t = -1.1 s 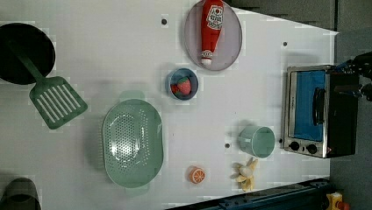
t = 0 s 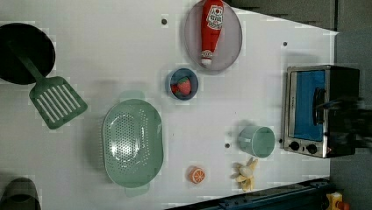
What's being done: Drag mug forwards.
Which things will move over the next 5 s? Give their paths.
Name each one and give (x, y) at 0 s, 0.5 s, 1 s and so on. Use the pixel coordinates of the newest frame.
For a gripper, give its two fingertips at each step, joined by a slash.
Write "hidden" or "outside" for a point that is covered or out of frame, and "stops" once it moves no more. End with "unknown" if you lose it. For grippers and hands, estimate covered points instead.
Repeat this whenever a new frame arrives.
green mug: (257, 142) (257, 142) (257, 143) (257, 144) (256, 136) (257, 118) (259, 100) (261, 82) (262, 65) (261, 53) (261, 52)
black robot gripper: (317, 107)/(323, 134) (270, 117)/(274, 142) (262, 120)/(264, 138) (256, 123)/(258, 134) (252, 117)/(256, 124) (255, 99)/(257, 106) (256, 83)/(259, 88) (259, 63)/(262, 69) (259, 47)/(261, 52) (256, 34)/(259, 41) (261, 27)/(263, 46)

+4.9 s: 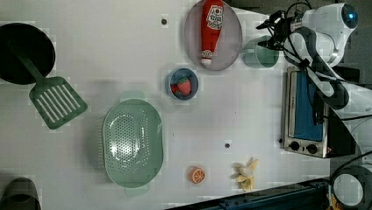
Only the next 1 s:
black robot gripper: (256, 28)/(257, 44) (279, 26)/(282, 52) (318, 40)/(321, 74)

